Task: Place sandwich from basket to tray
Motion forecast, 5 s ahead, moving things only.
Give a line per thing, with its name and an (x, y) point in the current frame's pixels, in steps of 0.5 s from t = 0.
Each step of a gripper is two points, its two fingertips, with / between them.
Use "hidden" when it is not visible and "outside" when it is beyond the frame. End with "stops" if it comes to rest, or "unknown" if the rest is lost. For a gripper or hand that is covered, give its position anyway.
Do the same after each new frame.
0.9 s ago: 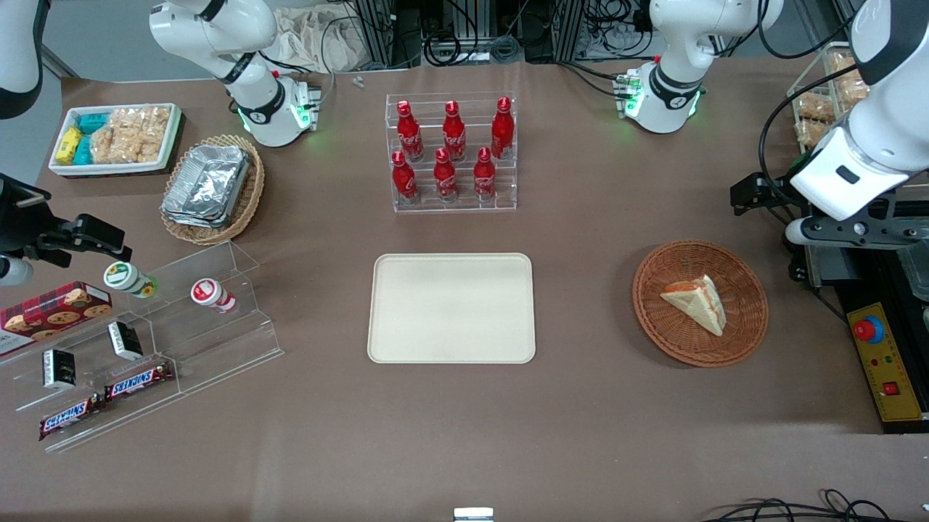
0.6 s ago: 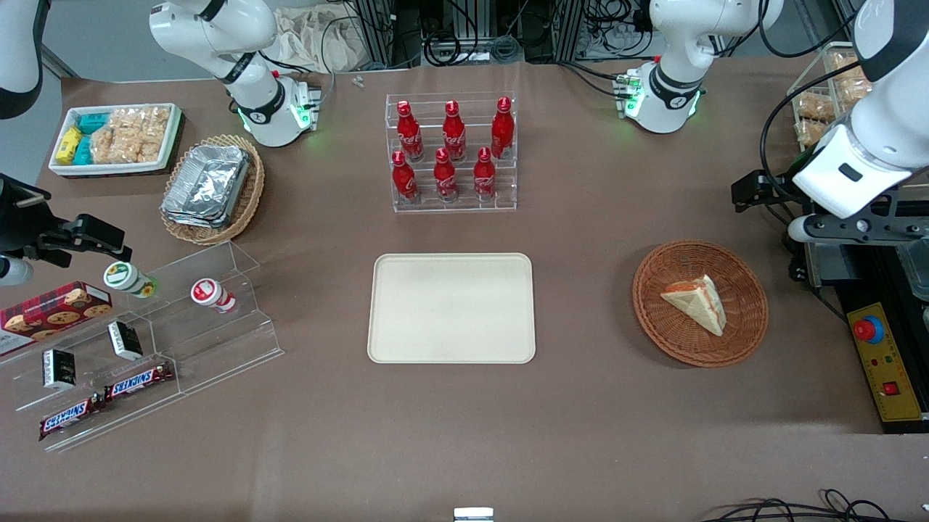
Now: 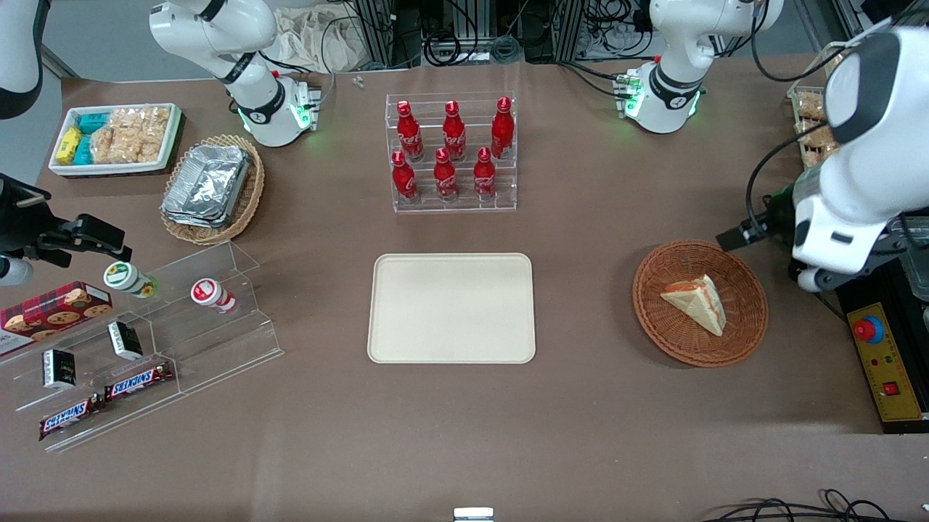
triangular sandwich: (698, 302) (698, 302) (698, 302) (698, 302) (705, 294) (648, 283) (564, 277) (522, 282) (518, 290) stops
gripper: (727, 252)/(774, 228) (706, 293)/(737, 262) (694, 307)/(717, 275) (698, 311)/(718, 281) (704, 304)/(712, 292) (660, 270)/(668, 265) (546, 260)/(555, 258) (518, 274)/(526, 274) (516, 286)/(524, 285) (504, 291)/(539, 290) (503, 309)/(544, 302)

